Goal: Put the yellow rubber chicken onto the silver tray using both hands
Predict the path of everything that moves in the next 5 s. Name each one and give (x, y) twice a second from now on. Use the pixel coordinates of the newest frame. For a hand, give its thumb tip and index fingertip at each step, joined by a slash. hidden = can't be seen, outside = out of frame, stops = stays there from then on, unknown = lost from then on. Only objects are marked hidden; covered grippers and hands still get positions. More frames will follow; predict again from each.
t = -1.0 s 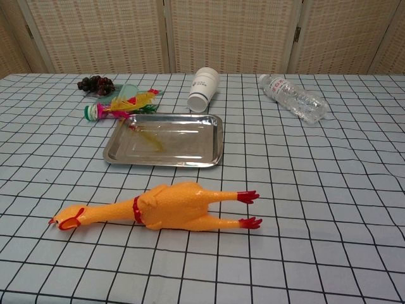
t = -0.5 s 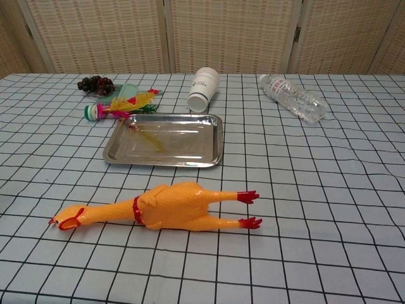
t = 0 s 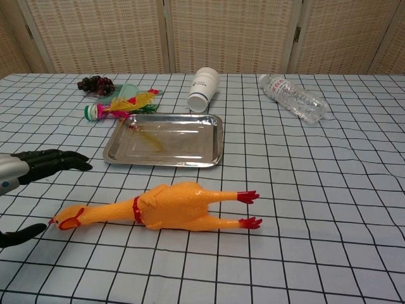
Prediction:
yellow rubber chicken: (163, 208) (163, 208) (163, 208) (177, 211) (185, 199) (186, 174) (185, 161) (187, 153) (185, 148) (188, 151) (189, 158)
left robot hand: (46, 226)/(89, 159) (88, 225)/(122, 168) (98, 225)/(127, 171) (112, 210)/(123, 192) (119, 195)/(127, 177) (111, 178)/(119, 159) (109, 167)/(116, 148) (109, 161)/(115, 141) stops
right robot hand: outside outside outside outside outside (373, 161)/(323, 74) (286, 177)/(244, 97) (219, 188)/(194, 119) (208, 169)/(194, 109) (222, 169)/(190, 85) (227, 176)/(195, 99)

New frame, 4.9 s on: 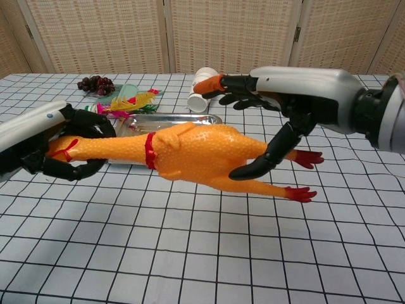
yellow rubber chicken: (189, 156) (188, 162) (185, 159) (177, 170) (168, 139) (162, 111) (163, 122) (166, 125) (162, 139) stops
left robot hand: (106, 160)/(113, 140) (105, 159)/(114, 140) (103, 156)/(111, 137) (99, 149)/(109, 133) (97, 134)/(104, 118) (105, 110)/(110, 92) (112, 124)/(114, 105) (116, 134)/(126, 96) (106, 151)/(126, 112) (70, 134)/(96, 83) outside
right robot hand: (230, 175)/(194, 89) (218, 175)/(198, 128) (220, 168)/(197, 114) (240, 155)/(201, 65) (310, 101)/(271, 11) (332, 105)/(299, 27) (331, 105)/(301, 33) (338, 99)/(308, 23) (347, 97)/(312, 18) (394, 83)/(360, 6) outside

